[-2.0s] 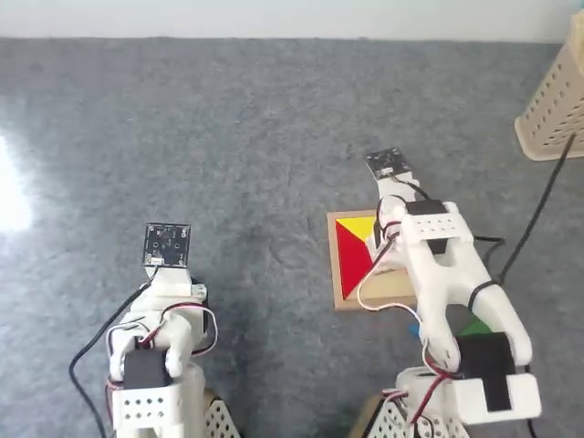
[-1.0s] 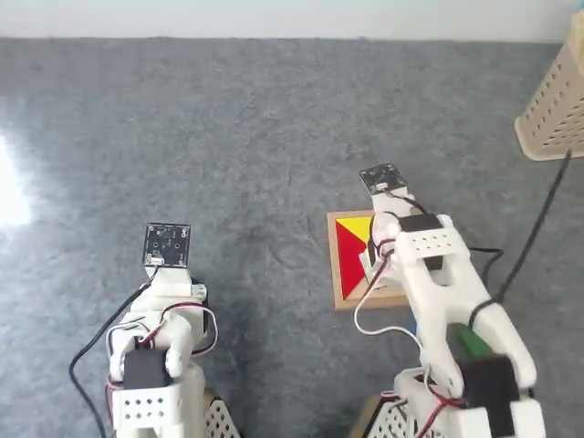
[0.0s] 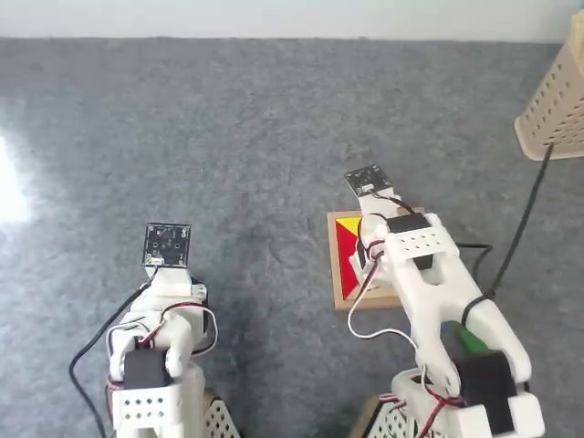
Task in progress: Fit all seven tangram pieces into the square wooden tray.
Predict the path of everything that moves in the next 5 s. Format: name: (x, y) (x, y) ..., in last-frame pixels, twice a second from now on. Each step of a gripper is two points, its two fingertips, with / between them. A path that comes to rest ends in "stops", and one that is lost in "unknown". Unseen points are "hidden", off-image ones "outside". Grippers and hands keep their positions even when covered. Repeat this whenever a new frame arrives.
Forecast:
small tan triangle: (386, 283) (385, 283) (384, 283) (383, 284) (383, 284) (382, 285) (382, 287) (390, 282) (388, 268) stops
right gripper: (377, 280)/(389, 276) (382, 276)/(394, 273) (388, 273)/(399, 269) (393, 269)/(404, 266) (385, 275)/(396, 272) (379, 276)/(389, 273) (376, 282)/(387, 278) (390, 273)/(401, 270) (392, 246)/(402, 244) (395, 250)/(405, 248) (405, 254)/(415, 253)

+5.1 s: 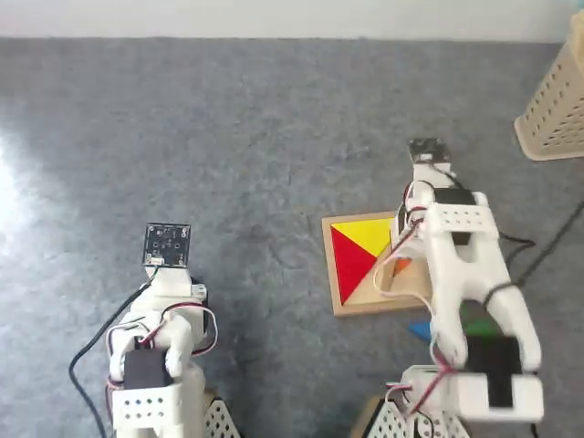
small tan triangle: (387, 273) (387, 273) (387, 273) (387, 273) (389, 276) (391, 280) (392, 284) (381, 287) stops
right gripper: (407, 255)/(417, 254) (417, 252)/(427, 252) (426, 241)/(436, 241) (379, 265)/(391, 261) (384, 270)/(395, 266) (389, 275)/(400, 271) (394, 280)/(405, 276) (378, 285)/(388, 280) (387, 286)/(396, 280) (388, 269)/(398, 265) (388, 278)/(398, 273)

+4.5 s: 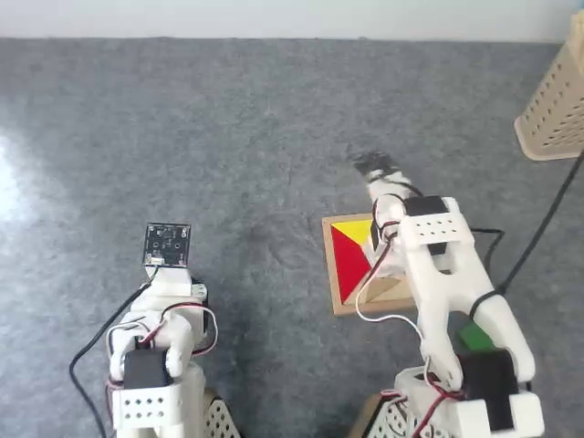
square wooden tray: (379, 262) (379, 262) (379, 262) (379, 262) (379, 262) (379, 262) (379, 262) (379, 262) (382, 251) (384, 248) (384, 247)
large red triangle: (350, 263) (350, 263) (350, 263) (350, 261) (350, 261) (350, 261) (350, 261) (350, 261) (354, 253) stops
large yellow triangle: (372, 232) (372, 232) (372, 232) (372, 232) (372, 232) (372, 232) (372, 232) (372, 232) (374, 223) (374, 220) (375, 218)
right gripper: (388, 269)/(398, 265) (388, 278)/(398, 273) (389, 287)/(399, 282) (385, 275)/(395, 270) (374, 280)/(384, 275) (369, 288)/(379, 282) (378, 289)/(388, 283) (387, 288)/(397, 282) (392, 265)/(402, 260) (411, 276)/(425, 268) (434, 295)/(454, 283)

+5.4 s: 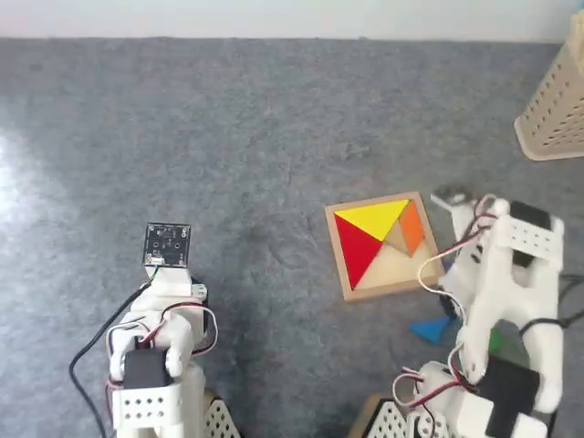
green square: (477, 339) hidden hidden (446, 263) (412, 263) (389, 263) stops
right gripper: (453, 311)/(476, 296) (458, 324)/(484, 309) (462, 338)/(491, 323) (446, 299)/(474, 284) (400, 270)/(427, 254) (378, 270)/(403, 252) (376, 269)/(404, 249) (375, 268)/(406, 247) (427, 256)/(457, 239) (462, 294)/(493, 281) (455, 284)/(489, 286)

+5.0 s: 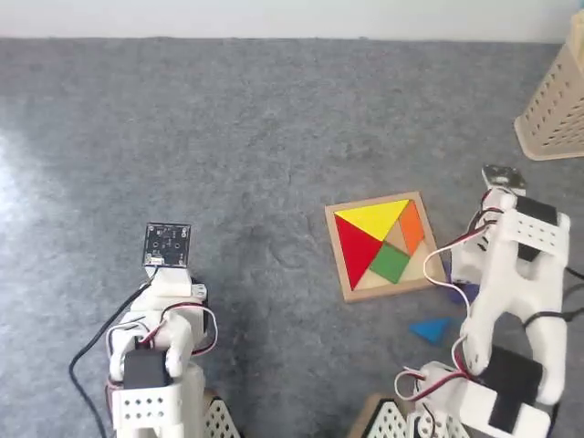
purple triangle: (460, 283) (463, 287) (462, 287) (463, 288) (479, 285) (491, 269) (401, 257) (408, 261) (407, 255) (417, 258) (421, 261)
right gripper: (455, 284)/(489, 286) (454, 291)/(478, 287) (457, 293)/(471, 286) (458, 291)/(470, 285) (474, 286)/(486, 282) (484, 264)/(497, 264) (395, 251)/(409, 251) (404, 251)/(418, 255) (402, 245)/(416, 250) (407, 245)/(425, 251) (412, 248)/(430, 253)

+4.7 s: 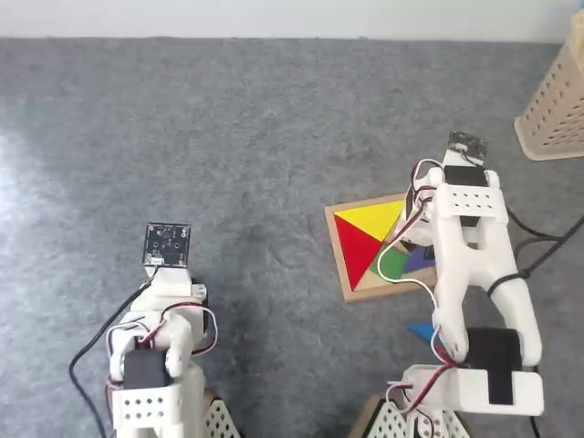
small blue triangle: (430, 330) (430, 330) (430, 330) (430, 330) (430, 330) hidden (434, 338) (441, 337) (450, 334) (460, 331) (465, 328)
right gripper: (409, 245)/(429, 252) (414, 251)/(431, 254) (419, 262)/(434, 261) (422, 292)/(439, 283) (422, 323)/(441, 305) (413, 341)/(430, 312) (423, 327)/(440, 303) (444, 321)/(459, 299) (444, 324)/(459, 302) (444, 326)/(459, 304) (455, 318)/(470, 297)

